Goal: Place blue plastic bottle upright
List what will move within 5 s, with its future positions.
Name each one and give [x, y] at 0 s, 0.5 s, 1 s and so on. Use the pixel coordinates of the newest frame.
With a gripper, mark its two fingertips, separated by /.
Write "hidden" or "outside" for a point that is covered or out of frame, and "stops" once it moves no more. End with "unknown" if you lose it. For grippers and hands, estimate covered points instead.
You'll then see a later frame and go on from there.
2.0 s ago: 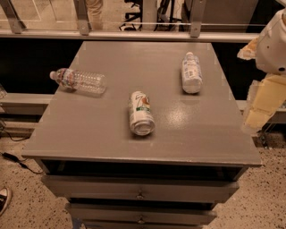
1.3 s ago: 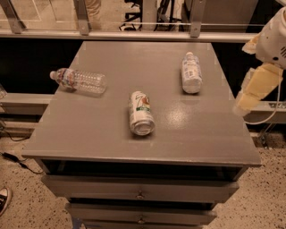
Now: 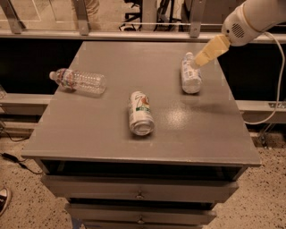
bluish plastic bottle with white label: [191, 73] [191, 73] [191, 73] [191, 73] [191, 73] [192, 73] [193, 73] [197, 70] [201, 59] [205, 47] [211, 34]
robot gripper with yellow fingers: [193, 66]/[209, 44] [179, 59]/[200, 41] [166, 64]/[200, 50] [163, 69]/[208, 57] [168, 69]/[214, 58] [171, 70]/[213, 60] [176, 70]/[206, 63] [183, 67]/[204, 59] [185, 53]/[199, 44] [189, 39]/[199, 30] [200, 22]/[207, 16]

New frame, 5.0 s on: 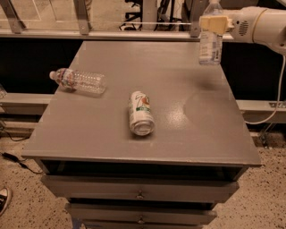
bluish plastic bottle with white label: [211, 34] [206, 32] [200, 33] [196, 36] [198, 40] [201, 43] [203, 45] [204, 48] [203, 51] [204, 53] [204, 55]
robot gripper with yellow fingers: [200, 22]/[207, 16] [194, 21]/[201, 12] [189, 27]/[196, 11] [185, 36]/[193, 13] [188, 42]/[197, 19] [192, 45]/[203, 23] [194, 45]/[207, 25] [195, 48]/[207, 28] [195, 51]/[207, 31] [195, 53]/[208, 33] [196, 55]/[209, 35]

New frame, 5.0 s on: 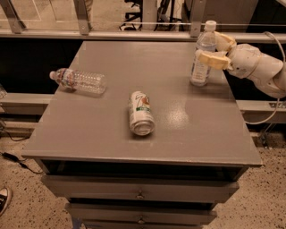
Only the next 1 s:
robot gripper with yellow fingers: [196, 55]/[209, 35] [200, 65]/[217, 31] [203, 75]/[224, 27]

